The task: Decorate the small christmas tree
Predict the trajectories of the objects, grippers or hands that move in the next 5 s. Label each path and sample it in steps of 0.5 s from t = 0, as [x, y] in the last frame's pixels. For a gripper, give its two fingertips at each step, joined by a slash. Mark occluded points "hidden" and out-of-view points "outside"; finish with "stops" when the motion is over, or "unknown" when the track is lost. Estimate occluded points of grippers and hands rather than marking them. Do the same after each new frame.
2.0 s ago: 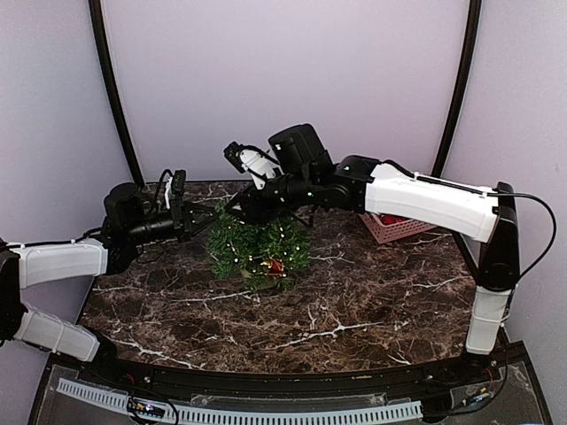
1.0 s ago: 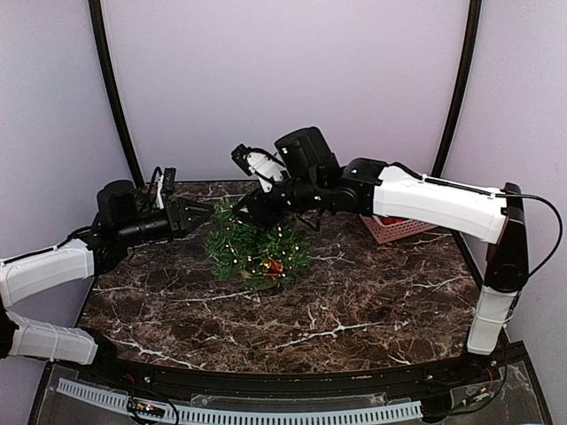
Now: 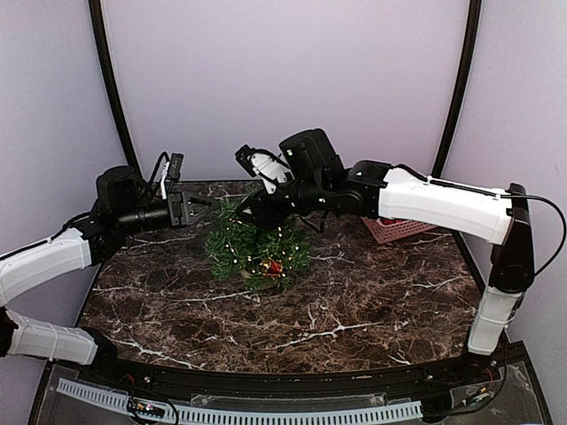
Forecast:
white ball ornament: [247, 211] [246, 208] [213, 234] stops
robot's left gripper: [215, 206]/[219, 204] [219, 205]/[219, 205] [219, 205]/[219, 205] [215, 204]/[220, 202] [181, 192]/[196, 187] [137, 186]/[155, 177] [122, 194]/[145, 190] stops
robot's right gripper: [238, 212]/[252, 201] [238, 213]/[251, 201] [235, 226]/[253, 206] [255, 199]/[279, 181] [295, 165]/[327, 155] [387, 164]/[413, 167] [395, 182]/[412, 185] [398, 185]/[412, 188] [403, 183]/[417, 187] [396, 187]/[409, 191] [396, 187]/[408, 191]

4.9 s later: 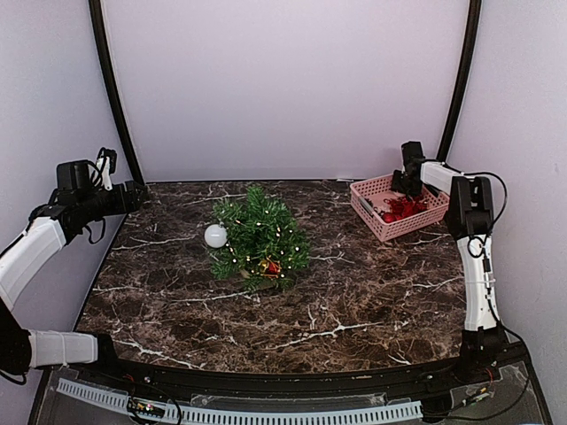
white ball ornament: hidden hidden hidden hidden [324, 193] [277, 216] [262, 217] [259, 212] [259, 210] [263, 211] [276, 199]
robot's left gripper: [123, 194]/[146, 190] [123, 192]/[146, 189] [125, 188]/[146, 186] [160, 186]/[174, 187] [197, 224]/[203, 224] [224, 235]/[222, 234] [249, 253]/[248, 252] [260, 249]/[259, 248] [261, 242]/[258, 240] [261, 238]/[261, 237] [253, 232]/[253, 232]
robot's right gripper: [396, 187]/[408, 191] [402, 187]/[414, 191] [406, 154]/[419, 159] [385, 138]/[399, 142] [318, 193]/[327, 188] [271, 222]/[276, 212] [260, 220]/[264, 209] [258, 215]/[261, 204] [258, 213]/[261, 201] [260, 214]/[265, 204] [274, 200]/[282, 192]

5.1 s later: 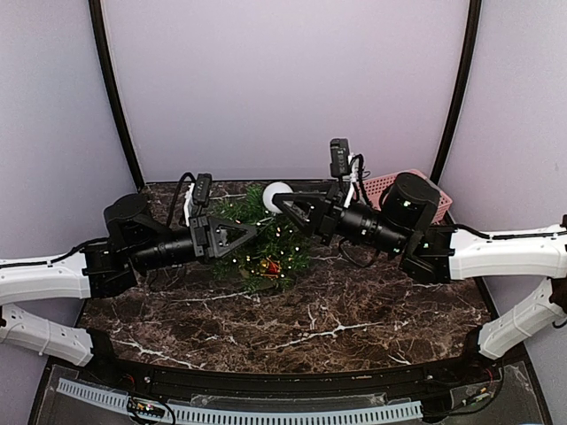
white ball ornament: [278, 197] [279, 185] [289, 195] [294, 205] [276, 215] [259, 225] [251, 230] [247, 230] [247, 226] [251, 226] [253, 224]
robot's left gripper: [254, 230]/[255, 230] [256, 208]/[256, 208] [272, 209]/[273, 208] [279, 218]/[280, 218] [262, 220]/[262, 220] [240, 245]/[240, 245] [231, 247]/[232, 247] [232, 249]/[233, 249] [233, 242]/[234, 242] [234, 242]/[235, 242] [234, 241]/[238, 241]
robot's right gripper: [275, 198]/[283, 191] [275, 185]/[286, 179] [285, 188]/[296, 185] [294, 199]/[305, 196] [277, 206]/[288, 202] [250, 226]/[263, 220] [239, 234]/[254, 227] [240, 230]/[255, 223] [238, 227]/[254, 220] [243, 226]/[259, 220] [245, 225]/[262, 218]

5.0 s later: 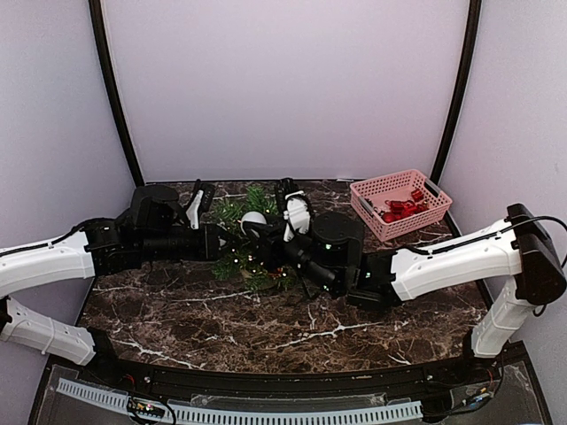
robot's left gripper: [234, 241]/[239, 241] [230, 244]/[237, 243] [225, 241]/[235, 241] [219, 235]/[236, 237] [229, 231]/[241, 234] [231, 231]/[241, 235] [227, 238]/[233, 239] [233, 245]/[238, 245] [236, 239]/[237, 239] stops

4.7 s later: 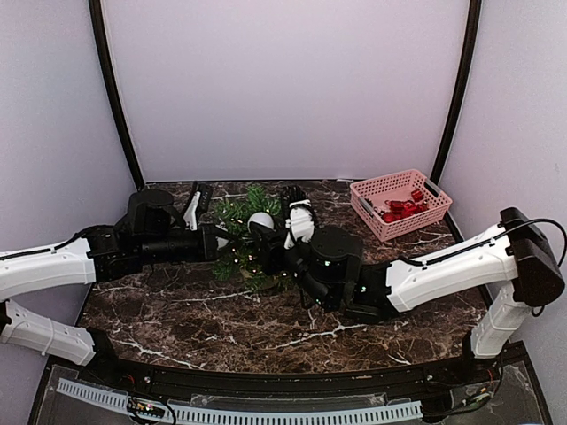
white ball ornament: [216, 236] [218, 234] [216, 233] [215, 233] [217, 233] [217, 233] [220, 229] [223, 226] [221, 226] [219, 222] [217, 220]
white ball ornament: [260, 225] [263, 223] [259, 229] [258, 232] [260, 231] [261, 229] [262, 227] [263, 225] [261, 224] [249, 238] [230, 261]
robot's left gripper: [238, 240]/[238, 240] [238, 238]/[239, 238] [238, 240]/[239, 240] [221, 235]/[229, 235] [228, 242]/[234, 242] [235, 238]/[240, 238] [237, 238]/[242, 238] [239, 236]/[240, 236] [236, 236]/[236, 236] [233, 235]/[233, 235] [233, 233]/[233, 233]

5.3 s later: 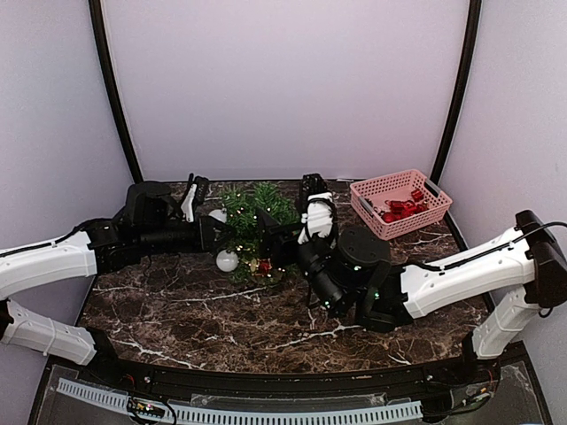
white ball ornament: [218, 220] [218, 220] [218, 220] [218, 220] [218, 220] [218, 220] [213, 219] [211, 216] [210, 213] stops
white ball ornament: [227, 260] [227, 260] [227, 260] [227, 260] [227, 260] [227, 260] [219, 259] [212, 256] [207, 252] [202, 248] [201, 248]
small christmas tree: [262, 234] [262, 234] [262, 234] [262, 234] [262, 234] [262, 234] [257, 234] [253, 237] [249, 239] [245, 241] [244, 242]
robot's left gripper: [231, 232]/[235, 231] [221, 232]/[230, 230] [186, 224]/[198, 218] [193, 253]/[202, 244] [195, 252]/[203, 243] [195, 252]/[203, 244] [195, 252]/[203, 244] [189, 251]/[198, 244] [181, 253]/[192, 246] [178, 254]/[189, 247] [175, 253]/[187, 246]
robot's right gripper: [256, 211]/[294, 202] [270, 208]/[308, 201] [315, 183]/[343, 187] [318, 232]/[333, 238] [309, 241]/[320, 247] [309, 241]/[313, 244] [305, 244]/[306, 245] [303, 250]/[305, 250] [302, 257]/[303, 259] [291, 272]/[293, 273] [289, 275]/[291, 276]

